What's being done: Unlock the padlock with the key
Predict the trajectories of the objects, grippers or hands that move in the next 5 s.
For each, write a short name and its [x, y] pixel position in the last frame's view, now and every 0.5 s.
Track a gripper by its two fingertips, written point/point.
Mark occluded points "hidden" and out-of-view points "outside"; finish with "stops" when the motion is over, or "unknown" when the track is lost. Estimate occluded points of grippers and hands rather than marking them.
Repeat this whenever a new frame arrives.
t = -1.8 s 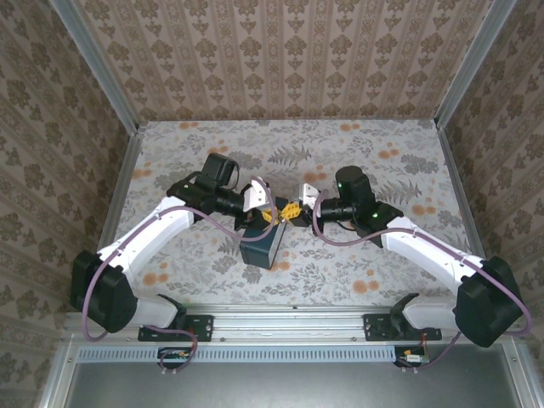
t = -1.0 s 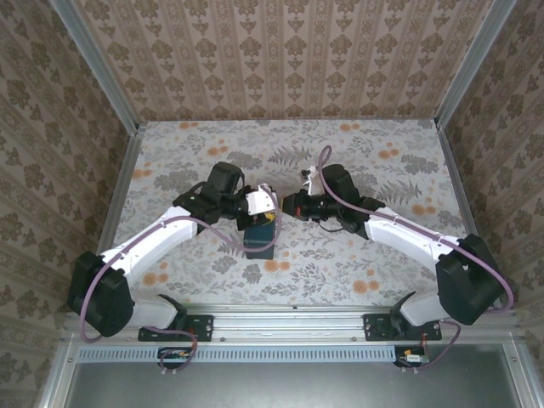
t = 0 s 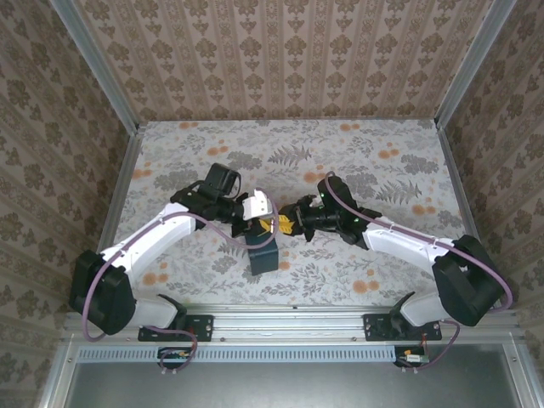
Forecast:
dark teal box with hasp: [261, 241] [265, 236] [266, 235] [268, 235] [269, 236] [269, 237] [269, 237] [269, 237] [269, 239] [271, 231] [270, 231]
small metal padlock: [273, 225] [278, 222] [278, 221] [279, 220] [279, 220] [280, 220] [280, 220] [280, 219] [279, 217] [281, 213] [280, 209]
small keys on a ring: [280, 226] [284, 223] [286, 221] [286, 220] [287, 220] [287, 219] [287, 219] [287, 218] [286, 216] [287, 210] [285, 203]
robot's left gripper: [268, 220]/[269, 227] [274, 218]/[274, 224] [278, 216]/[279, 223] [280, 216]/[280, 222] [279, 216]/[280, 222] [280, 216]/[281, 222] [282, 218]/[282, 224] [281, 218]/[282, 224] [279, 216]/[279, 222] stops
robot's right gripper: [273, 220]/[275, 225] [279, 216]/[282, 225] [281, 213]/[284, 224] [279, 212]/[282, 224] [280, 212]/[282, 223] [282, 211]/[283, 223] [281, 201]/[281, 213] [303, 188]/[305, 199] [299, 203]/[305, 201] [292, 220]/[295, 206] [283, 219]/[286, 202]

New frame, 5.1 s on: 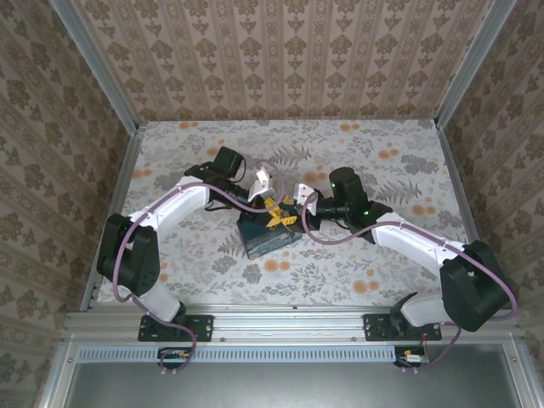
small metal padlock: [280, 208] [280, 207] [280, 209] [277, 211] [277, 213] [275, 215] [273, 217] stops
small keys on a ring: [285, 201] [285, 201] hidden hidden hidden hidden hidden [280, 218] stops
robot's left gripper: [279, 214]/[279, 219] [277, 213]/[276, 218] [276, 214]/[276, 219] [276, 215]/[275, 220] [276, 217]/[275, 222] [276, 213]/[276, 220] [264, 191]/[265, 200] [247, 191]/[253, 198] [235, 191]/[244, 195] [233, 206]/[243, 208] [236, 208]/[244, 210]
robot's right gripper: [281, 220]/[284, 202] [280, 219]/[282, 201] [277, 222]/[279, 205] [273, 221]/[275, 204] [273, 223]/[275, 210] [274, 221]/[276, 211] [271, 230]/[272, 220] [274, 215]/[275, 211] [276, 215]/[278, 201] [275, 219]/[274, 203] [273, 224]/[271, 208]

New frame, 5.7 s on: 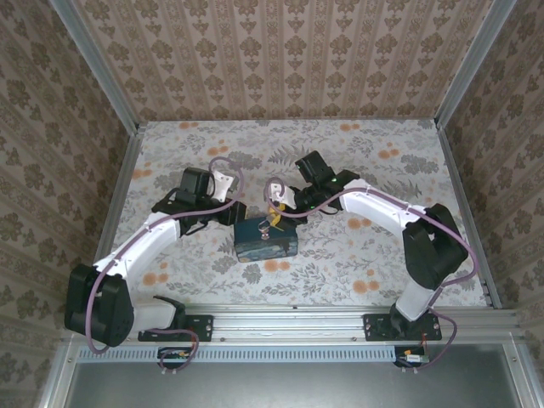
dark teal box with hasp: [265, 239] [265, 239] [265, 239] [265, 238] [264, 234] [263, 230] [262, 228] [258, 231] [253, 238] [250, 244] [245, 245]
small metal padlock: [272, 220] [274, 225] [274, 226] [274, 225] [273, 222] [273, 218] [272, 216] [266, 218] [260, 226] [256, 234] [251, 238]
small keys on a ring: [280, 225] [283, 229] [283, 232] [283, 232] [282, 227] [281, 222] [280, 219] [275, 221] [269, 229] [263, 240] [257, 245]
robot's left gripper: [237, 208]/[245, 211] [243, 203]/[250, 206] [243, 199]/[251, 202] [240, 200]/[248, 203] [254, 201]/[262, 208] [264, 209]/[269, 222] [237, 195]/[247, 203] [231, 205]/[239, 207] [236, 204]/[240, 205] stops
robot's right gripper: [272, 224]/[271, 214] [274, 221]/[275, 212] [276, 231]/[277, 217] [276, 231]/[276, 221] [273, 220]/[276, 214] [274, 209]/[278, 208] [272, 211]/[276, 211] [266, 213]/[270, 213] [260, 219]/[263, 218] [258, 232]/[261, 229] [254, 238]/[256, 234]

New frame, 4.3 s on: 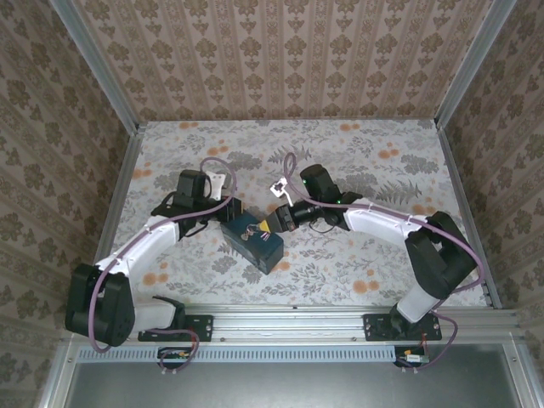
dark teal box with hasp: [252, 242] [246, 246] [244, 244] [245, 238] [247, 233] [242, 238] [239, 238] [235, 237] stops
small metal padlock: [258, 231] [252, 239] [250, 237] [251, 229] [251, 224] [247, 232] [243, 236] [239, 241] stops
small keys on a ring: [266, 236] [258, 246] [257, 244] [258, 238] [258, 232] [253, 242] [249, 247] [245, 252] stops
robot's left gripper: [236, 206]/[241, 206] [237, 207]/[243, 206] [233, 208]/[240, 207] [219, 204]/[227, 201] [223, 203]/[230, 201] [224, 206]/[229, 204] [221, 201]/[229, 201] [230, 189]/[235, 200] [210, 187]/[219, 195] [194, 190]/[204, 191] [197, 191]/[206, 192]
robot's right gripper: [261, 227]/[264, 226] [255, 238]/[257, 234] [250, 241]/[253, 236] [259, 225]/[262, 221] [253, 221]/[256, 217] [249, 232]/[251, 228] [245, 230]/[247, 226] [246, 213]/[248, 212] [246, 220]/[251, 216] [237, 238]/[245, 228] [234, 242]/[243, 231]

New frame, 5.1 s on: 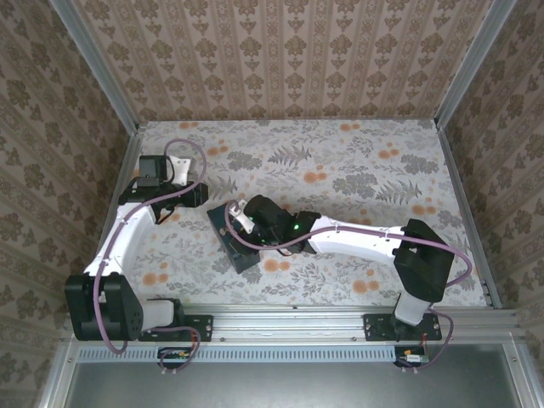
dark teal box with hasp: [234, 237] [234, 237] [234, 237] [234, 237] [234, 237] [235, 236] [251, 216] [246, 214] stops
small metal padlock: [238, 241] [240, 237] [242, 235] [244, 232] [244, 232] [245, 231] [256, 212] [254, 213] [256, 209] stops
small keys on a ring: [243, 253] hidden [255, 245] [257, 243] [257, 244] [258, 244] hidden [263, 218] hidden hidden hidden
robot's left gripper: [197, 191]/[206, 192] [201, 195]/[210, 195] [204, 197]/[213, 198] [203, 198]/[212, 198] [203, 198]/[212, 199] [204, 197]/[213, 198] [231, 191]/[238, 201] [242, 207]/[246, 223] [240, 193]/[245, 209] [247, 197]/[251, 210] [247, 203]/[247, 203]
robot's right gripper: [234, 241]/[243, 231] [242, 238]/[246, 231] [245, 233]/[248, 224] [249, 223]/[256, 211] [240, 229]/[248, 218] [243, 230]/[247, 226] [251, 215]/[253, 214] [251, 207]/[253, 208] [250, 205]/[252, 206] stops

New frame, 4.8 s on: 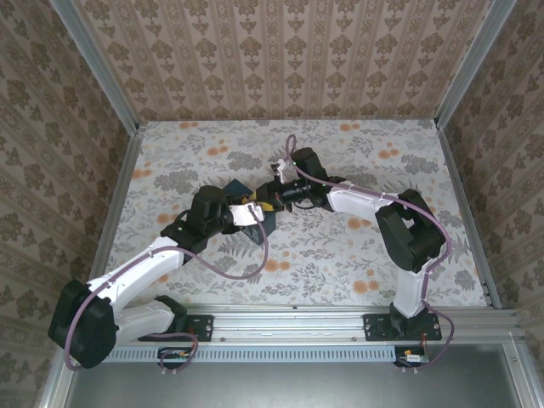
robot's left gripper: [247, 202]/[248, 205] [247, 203]/[247, 203] [240, 201]/[240, 202] [207, 175]/[217, 182] [200, 181]/[211, 186] [201, 183]/[211, 187] [200, 180]/[211, 184] [205, 185]/[215, 189] [234, 189]/[242, 200] [242, 192]/[247, 206] [219, 178]/[227, 189]
robot's right gripper: [250, 202]/[253, 205] [250, 202]/[257, 207] [257, 200]/[264, 204] [257, 200]/[269, 193] [254, 209]/[264, 194] [252, 209]/[261, 195] [253, 210]/[261, 199] [254, 205]/[259, 199] stops

